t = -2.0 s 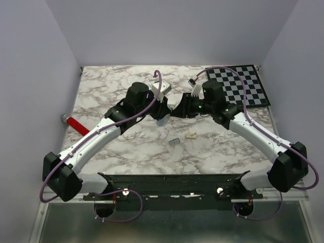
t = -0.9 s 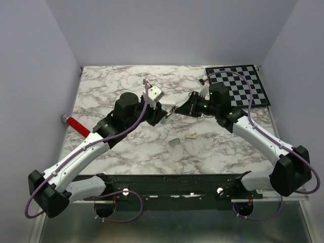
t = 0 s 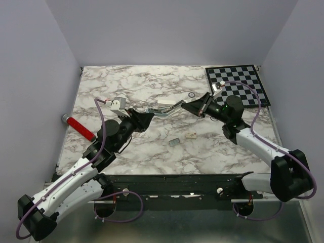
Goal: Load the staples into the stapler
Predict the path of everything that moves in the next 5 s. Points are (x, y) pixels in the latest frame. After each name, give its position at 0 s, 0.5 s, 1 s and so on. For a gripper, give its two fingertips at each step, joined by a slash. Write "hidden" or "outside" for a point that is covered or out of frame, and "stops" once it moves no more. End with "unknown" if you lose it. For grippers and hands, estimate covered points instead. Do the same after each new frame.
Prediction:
light blue stapler: (166, 110) (170, 107) (171, 109) (170, 111) (169, 112) (168, 113) (161, 121) (157, 128) (154, 135) (158, 128) (157, 128)
robot's left gripper: (148, 112)/(152, 112) (142, 113)/(144, 112) (149, 93)/(165, 98) (169, 101)/(179, 111) (173, 107)/(178, 114) (175, 113)/(176, 115) (166, 121)/(167, 123) (151, 138)/(152, 140) (151, 141)/(152, 143) (161, 129)/(162, 131) (164, 128)/(165, 130)
robot's right gripper: (183, 104)/(183, 105) (187, 101)/(188, 101) (187, 104)/(187, 104) (185, 106)/(186, 106) (185, 108)/(185, 108) (184, 108)/(184, 108) (183, 111)/(189, 113) (192, 121)/(201, 122) (191, 124)/(201, 125) (175, 126)/(182, 126) (173, 122)/(177, 122)

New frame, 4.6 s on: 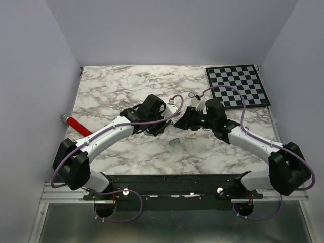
light blue stapler: (158, 128) (157, 128) (156, 128) (165, 124) (169, 121) (170, 120) (170, 121) (169, 115) (170, 107) (169, 110) (166, 117)
robot's left gripper: (162, 129)/(163, 131) (164, 128)/(165, 130) (162, 127)/(164, 129) (153, 120)/(161, 128) (161, 110)/(173, 121) (168, 105)/(179, 115) (171, 114)/(176, 120) (167, 112)/(170, 115) (147, 111)/(151, 113) (141, 107)/(148, 108) (158, 96)/(171, 106)
robot's right gripper: (174, 125)/(180, 125) (173, 121)/(176, 121) (173, 119)/(173, 119) (176, 118)/(176, 118) (176, 115)/(176, 115) (177, 115)/(177, 115) (177, 115)/(177, 115) (181, 112)/(181, 112) (187, 102)/(187, 102) (188, 104)/(188, 104) (184, 108)/(184, 108)

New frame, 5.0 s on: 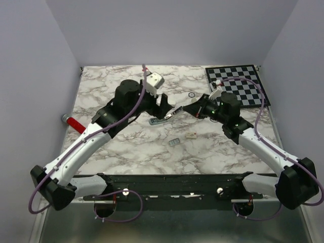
light blue stapler: (166, 117) (164, 119) (163, 122) (163, 122) (163, 122) (159, 128) (154, 135) (152, 138) stops
robot's left gripper: (159, 96)/(172, 106) (167, 110)/(175, 119) (168, 116)/(173, 123) (167, 116)/(172, 122) (169, 119)/(172, 122) (167, 123)/(169, 126) (152, 137)/(154, 139) (152, 140)/(154, 143) (151, 133)/(160, 143) (123, 107)/(140, 112) (96, 114)/(115, 111)
robot's right gripper: (184, 108)/(184, 108) (180, 113)/(180, 113) (179, 112)/(179, 112) (179, 113)/(179, 113) (179, 113)/(179, 113) (177, 116)/(181, 117) (184, 121)/(190, 122) (187, 123)/(193, 124) (187, 123)/(194, 122) (170, 126)/(178, 115) (158, 140)/(160, 127)

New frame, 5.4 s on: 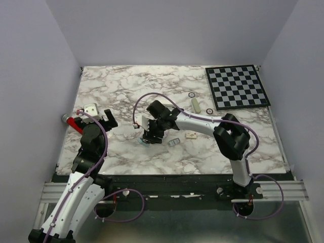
robot's right gripper: (151, 143)/(151, 133) (150, 143)/(151, 139) (149, 141)/(151, 139) (154, 138)/(157, 137) (157, 140)/(165, 136) (171, 138)/(176, 136) (173, 141)/(177, 140) (173, 141)/(175, 140) (173, 141)/(175, 140) (174, 141)/(174, 141) (167, 133)/(167, 133)

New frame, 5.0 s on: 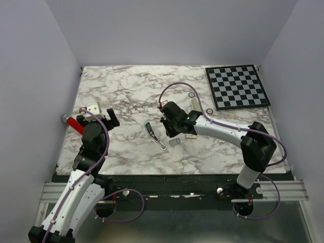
robot's right gripper: (168, 134)/(169, 133) (157, 137)/(158, 137) (157, 139)/(157, 138) (158, 140)/(158, 140) (158, 140)/(158, 140) (157, 141)/(158, 140) (157, 142)/(159, 140) (157, 142)/(160, 139) (154, 138)/(157, 135) (156, 142)/(160, 139) (156, 141)/(159, 139)

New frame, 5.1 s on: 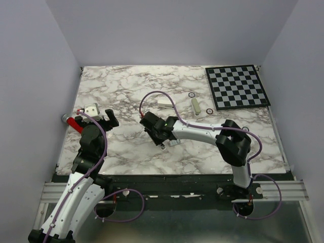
robot's left gripper: (92, 114)/(111, 109) (92, 114)/(111, 109) (92, 114)/(111, 109) (92, 114)/(111, 109) (92, 114)/(111, 109) (91, 114)/(111, 109) (84, 116)/(103, 109) stops
robot's right gripper: (156, 141)/(159, 139) (156, 141)/(159, 139) (155, 140)/(158, 139) (155, 141)/(157, 139) (155, 141)/(157, 140) (154, 143)/(158, 140) (152, 143)/(155, 139) (155, 144)/(157, 140) (155, 143)/(157, 140) (156, 142)/(156, 141) (161, 135)/(162, 134)

